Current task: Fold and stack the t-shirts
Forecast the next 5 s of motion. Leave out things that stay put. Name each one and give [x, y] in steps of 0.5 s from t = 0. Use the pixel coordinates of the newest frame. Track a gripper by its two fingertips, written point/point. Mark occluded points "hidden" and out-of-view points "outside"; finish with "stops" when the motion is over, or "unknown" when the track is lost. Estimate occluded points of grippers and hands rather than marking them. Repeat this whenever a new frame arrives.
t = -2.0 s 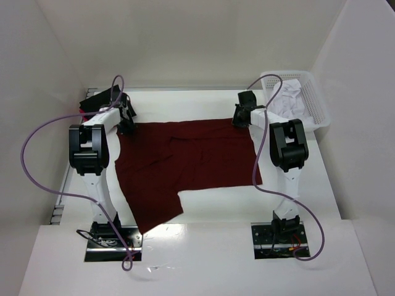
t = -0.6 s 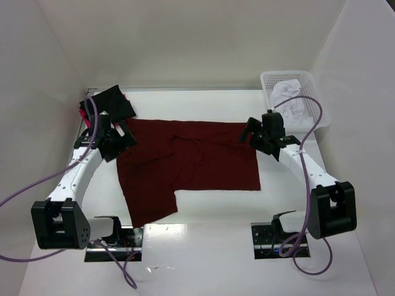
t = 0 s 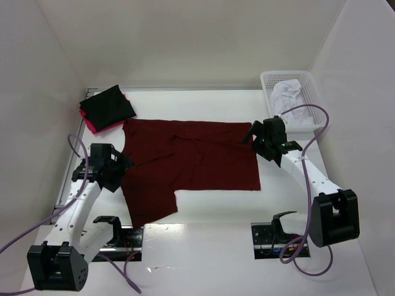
dark red t-shirt: [179, 163] [179, 163] [179, 163] [179, 163] [179, 163] [179, 163] [179, 163] [179, 163] [179, 163] [179, 162] [180, 155]
robot's left gripper: [121, 182]/[132, 164] [119, 202]/[125, 182] [120, 199]/[126, 181] [122, 200]/[128, 186] [126, 194]/[126, 194] [127, 194]/[127, 194] [126, 191]/[126, 191] [126, 189]/[126, 189] [126, 188]/[126, 188] [127, 186]/[127, 186] [121, 168]/[121, 168]
robot's right gripper: [243, 141]/[259, 152] [248, 140]/[262, 154] [248, 141]/[262, 155] [252, 145]/[264, 161] [252, 158]/[263, 175] [252, 166]/[262, 182] [249, 181]/[259, 196] [251, 185]/[259, 197] [254, 186]/[259, 193] [256, 187]/[256, 187] [256, 168]/[256, 168]

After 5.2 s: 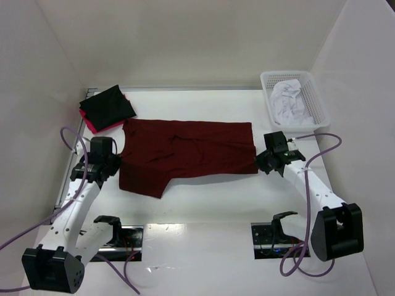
dark red t-shirt: [181, 152] [183, 146] [183, 145] stops
robot's left gripper: [118, 161]/[118, 161] [120, 151]/[120, 151] [122, 144]/[122, 144] [125, 138]/[125, 138] [125, 133]/[125, 133] [120, 141]/[120, 141] [118, 142]/[118, 142] [119, 145]/[119, 145] [122, 140]/[122, 140] [124, 136]/[124, 136] [123, 138]/[124, 136]
robot's right gripper: [257, 163]/[257, 163] [261, 152]/[261, 152] [256, 140]/[256, 140] [253, 142]/[253, 142] [258, 141]/[258, 141] [256, 156]/[256, 156] [255, 164]/[255, 164] [257, 151]/[257, 151] [255, 146]/[256, 148] [253, 135]/[258, 143] [252, 135]/[256, 142]

